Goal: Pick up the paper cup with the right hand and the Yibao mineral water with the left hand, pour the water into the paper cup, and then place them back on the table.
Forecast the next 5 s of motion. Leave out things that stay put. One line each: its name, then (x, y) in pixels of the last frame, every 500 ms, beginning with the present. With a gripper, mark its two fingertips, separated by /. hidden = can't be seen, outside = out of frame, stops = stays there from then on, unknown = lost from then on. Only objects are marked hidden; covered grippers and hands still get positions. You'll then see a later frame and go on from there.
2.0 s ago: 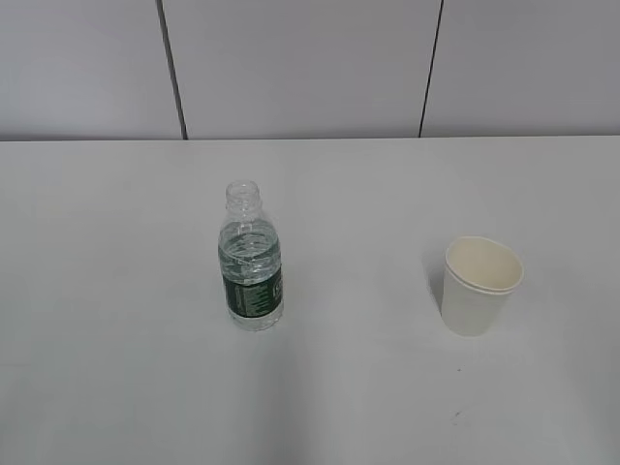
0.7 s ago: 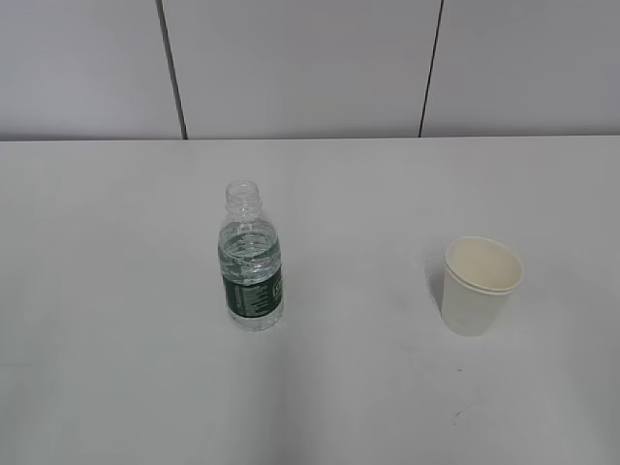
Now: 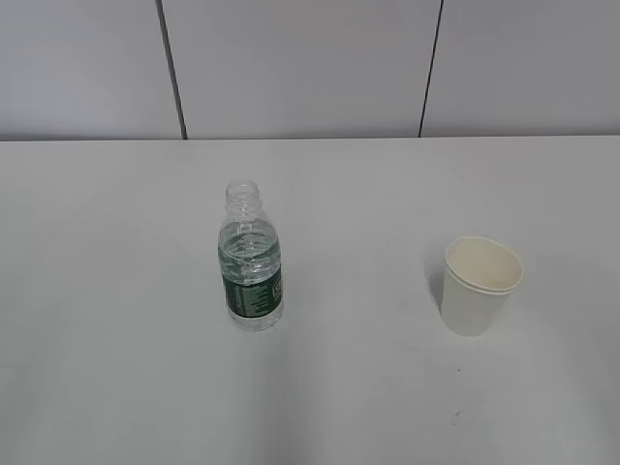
robot's left gripper: outside outside outside outside outside outside outside outside outside (3, 200)/(49, 212) (59, 267)/(103, 283)
robot's right gripper: outside outside outside outside outside outside outside (597, 234)/outside (551, 254)/(611, 234) (512, 265)/(565, 241) (529, 331)/(588, 306)

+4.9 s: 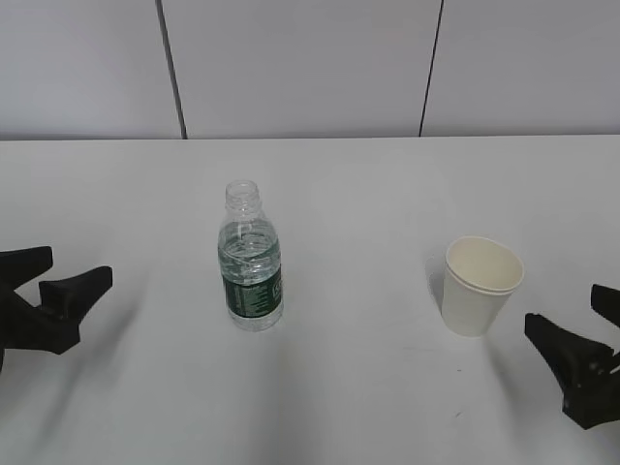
white paper cup: (480, 284) (480, 284) (480, 284) (480, 284) (480, 284) (480, 284) (473, 283) (446, 280) (419, 276) (407, 270) (403, 263)
robot's left gripper: (57, 259)/(98, 274) (79, 269)/(122, 292) (86, 264)/(128, 288) (112, 269)/(148, 293) (145, 274)/(176, 300) (190, 277)/(219, 306) (186, 274)/(217, 301) (185, 274)/(216, 300) (186, 275)/(217, 301) (197, 281)/(225, 310) (225, 272)/(250, 300)
robot's right gripper: (532, 321)/(591, 296) (514, 373)/(570, 349) (489, 354)/(541, 331) (470, 343)/(518, 320) (461, 322)/(508, 299) (448, 320)/(493, 298) (446, 306)/(486, 287) (437, 313)/(469, 293) (391, 307)/(413, 278) (376, 293)/(392, 262) (375, 293)/(391, 263)

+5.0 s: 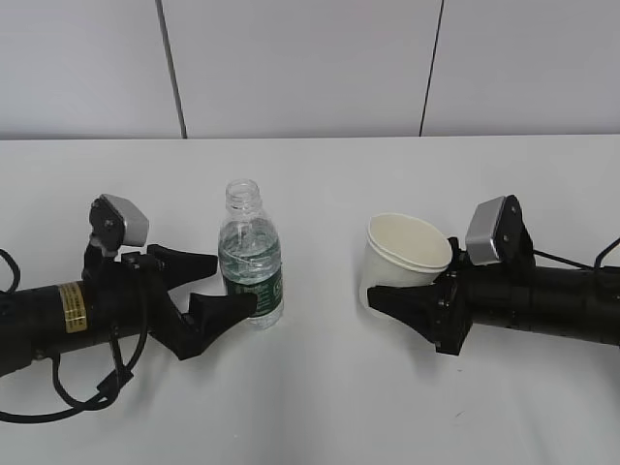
clear water bottle with green label: (251, 263) (251, 261) (250, 258) (243, 250) (240, 240) (232, 219) (231, 218) (228, 210) (225, 201) (224, 191) (225, 185)
white paper cup: (403, 264) (403, 263) (403, 263) (396, 268) (364, 281) (330, 294) (304, 287) (292, 285) (280, 284) stops
robot's left gripper: (221, 270)/(246, 297) (250, 266)/(275, 294) (250, 264)/(273, 289) (253, 266)/(269, 282) (249, 256)/(264, 276) (236, 220)/(252, 244) (234, 215)/(249, 241) (230, 193)/(244, 222) (223, 178)/(235, 208) (222, 174)/(233, 205) (221, 156)/(231, 188)
robot's right gripper: (375, 293)/(391, 263) (375, 292)/(391, 262) (375, 292)/(391, 261) (372, 297)/(386, 265) (353, 315)/(359, 278) (313, 336)/(317, 296) (284, 324)/(291, 288) (261, 323)/(270, 286) (261, 320)/(270, 284) (266, 321)/(277, 286) (268, 329)/(276, 290)

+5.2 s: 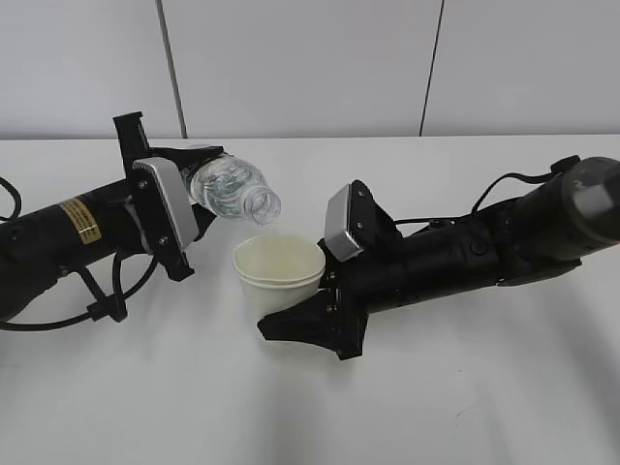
white paper cup: (279, 286) (277, 281) (278, 286) (279, 289) (281, 292) (285, 295) (286, 300) stops
robot's left gripper: (221, 156)/(231, 188) (222, 156)/(230, 188) (223, 156)/(229, 187) (222, 156)/(227, 186) (217, 152)/(223, 182) stops
robot's right gripper: (266, 325)/(274, 285) (265, 320)/(272, 280) (269, 326)/(275, 286) (270, 330)/(275, 289) (272, 334)/(276, 292) (278, 336)/(283, 294) (279, 340)/(283, 297) stops

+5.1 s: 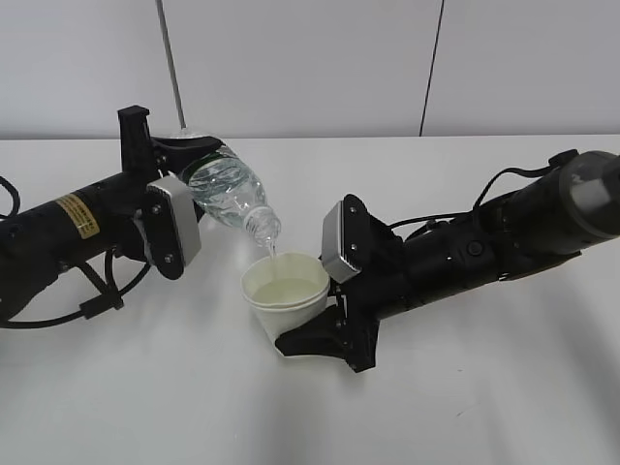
clear water bottle with green label: (225, 189) (221, 175) (206, 165) (195, 205) (194, 229) (197, 236) (197, 233) (220, 231) (259, 260) (248, 258) (237, 249)
white paper cup: (287, 301) (285, 284) (285, 282) (290, 290) (317, 283) (353, 264) (384, 240) (387, 236) (393, 237) (373, 263) (366, 272)
robot's left gripper: (218, 148)/(223, 178) (215, 147)/(226, 178) (209, 162)/(229, 187) (200, 211)/(221, 228) (199, 243)/(219, 260) (205, 248)/(224, 265) (202, 244)/(222, 261) (227, 241)/(245, 259) (268, 270)/(283, 293) (253, 269)/(270, 288) (232, 251)/(252, 266)
robot's right gripper: (282, 343)/(286, 300) (276, 322)/(284, 283) (275, 321)/(284, 282) (280, 329)/(288, 290) (298, 322)/(309, 285) (353, 279)/(371, 253) (365, 264)/(387, 237) (361, 260)/(385, 236) (366, 258)/(392, 236) (350, 288)/(369, 257) (336, 312)/(347, 273)

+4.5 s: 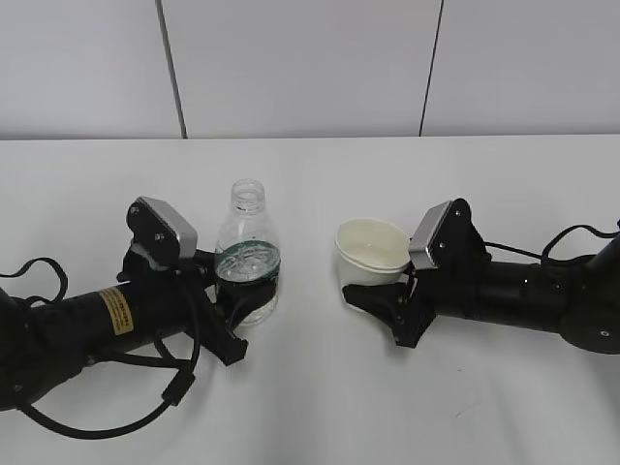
clear water bottle with green label: (247, 258) (236, 249) stops
white paper cup: (372, 264) (366, 273) (364, 275) (363, 279) stops
robot's left gripper: (251, 267)/(269, 285) (232, 251)/(252, 266) (233, 256)/(264, 280) (225, 274)/(257, 301) (197, 277)/(231, 303) (161, 284)/(200, 305) (88, 269)/(134, 279) (35, 268)/(84, 271) (45, 259)/(92, 261) (95, 234)/(138, 235) (90, 214)/(130, 215)
robot's right gripper: (348, 289)/(366, 258) (336, 312)/(348, 273) (340, 305)/(357, 264) (339, 305)/(358, 263) (362, 331)/(382, 290) (405, 318)/(429, 284) (454, 271)/(494, 256) (495, 257)/(542, 250) (505, 253)/(553, 248) (513, 252)/(564, 249) (537, 225)/(592, 221)

